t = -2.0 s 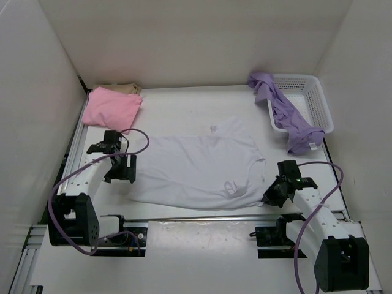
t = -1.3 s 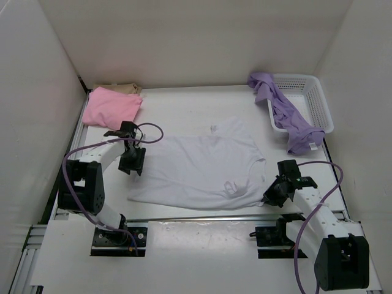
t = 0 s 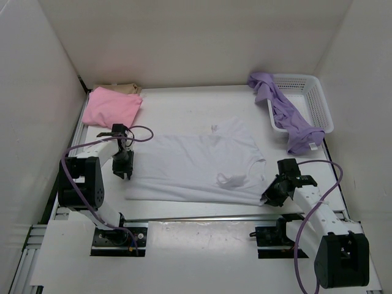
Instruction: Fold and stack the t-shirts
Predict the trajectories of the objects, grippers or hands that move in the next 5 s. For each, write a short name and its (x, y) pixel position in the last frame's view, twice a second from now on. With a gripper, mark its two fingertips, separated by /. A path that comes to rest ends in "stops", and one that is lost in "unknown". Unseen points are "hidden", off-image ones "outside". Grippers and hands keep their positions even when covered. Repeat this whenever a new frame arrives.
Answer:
robot's left gripper: (124, 178)/(129, 178) (131, 152)/(147, 156) (199, 150)/(208, 156) (211, 171)/(220, 176) (216, 178)/(216, 178) (217, 171)/(224, 177) (218, 171)/(226, 176) (225, 178)/(225, 178) (219, 173)/(219, 173) (217, 174)/(217, 174) (211, 168)/(216, 172)
robot's right gripper: (262, 199)/(266, 202) (270, 174)/(276, 179) (238, 163)/(245, 166) (232, 174)/(238, 176) (238, 177)/(238, 177) (241, 171)/(241, 171) (241, 175)/(241, 175) (243, 173)/(243, 173) (247, 169)/(254, 173) (246, 171)/(253, 174) (254, 169)/(254, 169)

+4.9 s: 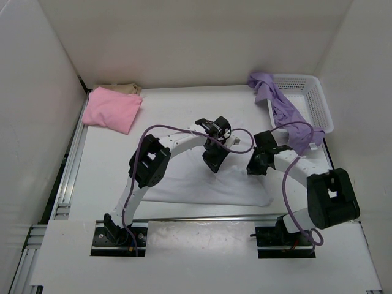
white t-shirt: (200, 166) (200, 166) (200, 166) (200, 166) (199, 167) (197, 176) (197, 177) (197, 177) (197, 177) (197, 178) (196, 184)
robot's left gripper: (215, 172)/(217, 173) (183, 141)/(198, 151) (101, 180)/(121, 179) (114, 188)/(132, 188) (127, 194)/(127, 194) (113, 204)/(122, 205) (104, 155)/(123, 155) (124, 141)/(140, 140) (130, 149)/(142, 148) (135, 146)/(141, 145) (135, 154)/(135, 154)
robot's right gripper: (249, 172)/(249, 172) (257, 166)/(270, 174) (262, 192)/(274, 200) (262, 198)/(270, 204) (263, 199)/(263, 199) (264, 208)/(268, 213) (237, 139)/(252, 144) (228, 123)/(240, 126) (234, 130)/(235, 130) (235, 137)/(235, 137) (244, 150)/(244, 150)

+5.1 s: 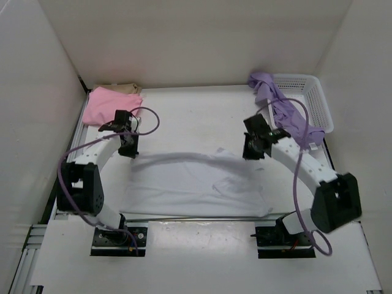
white t-shirt: (195, 185) (195, 188) (195, 191) (193, 192) stops
robot's left gripper: (134, 157)/(134, 157) (130, 170)/(130, 170) (127, 176)/(129, 176) (115, 166)/(121, 167) (115, 185)/(118, 186) (126, 162)/(136, 164) (128, 170)/(129, 170) (123, 171)/(132, 172) (129, 170)/(129, 170) (123, 190)/(127, 191) (121, 186)/(129, 187)
robot's right gripper: (246, 157)/(246, 157) (249, 177)/(249, 177) (246, 186)/(246, 186) stops

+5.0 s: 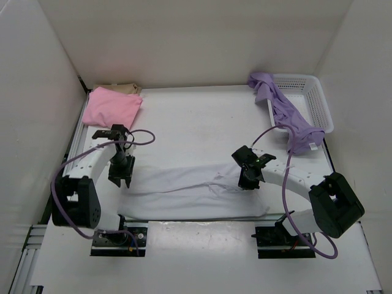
robot's left gripper: (121, 186)/(129, 186) (120, 184)/(134, 186) (124, 186)/(131, 187) (127, 185)/(127, 185) (126, 159)/(126, 159) (123, 167)/(123, 167) (123, 178)/(123, 178) (114, 188)/(126, 192) (136, 144)/(148, 149) (210, 165)/(219, 173) (218, 171)/(225, 177)
robot's right gripper: (245, 187)/(245, 187) (245, 187)/(245, 187) (245, 187)/(245, 187) (246, 184)/(246, 184) (245, 159)/(245, 159) (246, 170)/(246, 170) (248, 180)/(248, 180) (248, 189)/(248, 189) (246, 185)/(250, 187) (255, 180)/(258, 182) (249, 184)/(253, 186)

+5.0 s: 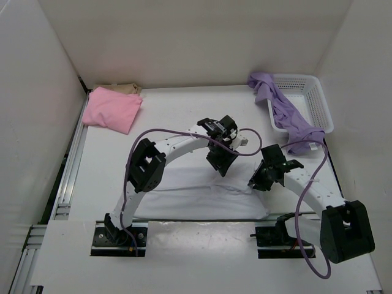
robot's left gripper: (218, 171)/(225, 176) (220, 179)/(220, 179) (218, 177)/(219, 177) (215, 186)/(218, 189) (210, 202)/(215, 207) (207, 176)/(214, 182) (180, 173)/(188, 177) (178, 174)/(186, 178) stops
robot's right gripper: (250, 184)/(253, 186) (251, 186)/(252, 186) (250, 188)/(250, 188) (251, 191)/(253, 191) (247, 180)/(247, 181) (250, 167)/(250, 167) (233, 170)/(233, 170) (226, 177)/(226, 177) (230, 195)/(230, 195) (230, 197)/(230, 197) (219, 185)/(219, 185)

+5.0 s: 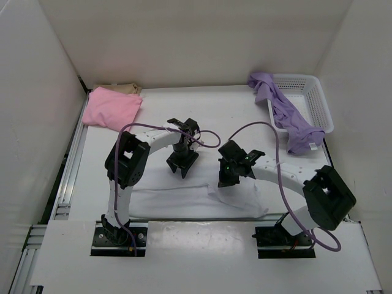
white t-shirt: (192, 192) (192, 192) (192, 192) (187, 178) (187, 176) (187, 176) (187, 176) (182, 167) (209, 141) stops
robot's left gripper: (175, 172)/(184, 177) (171, 157)/(181, 161) (117, 179)/(129, 181) (105, 167)/(120, 165) (113, 169)/(127, 168) (110, 172)/(124, 171) (107, 173)/(122, 171) (104, 169)/(120, 167) (114, 170)/(130, 169) (104, 160)/(125, 159) (104, 166)/(125, 164)
robot's right gripper: (219, 185)/(219, 185) (225, 180)/(225, 180) (252, 203)/(252, 203) (245, 161)/(245, 161) (240, 122)/(243, 123) (257, 168)/(265, 173) (251, 174)/(259, 179) (245, 145)/(245, 145) (232, 104)/(240, 110) (226, 107)/(238, 111) (222, 183)/(231, 189)

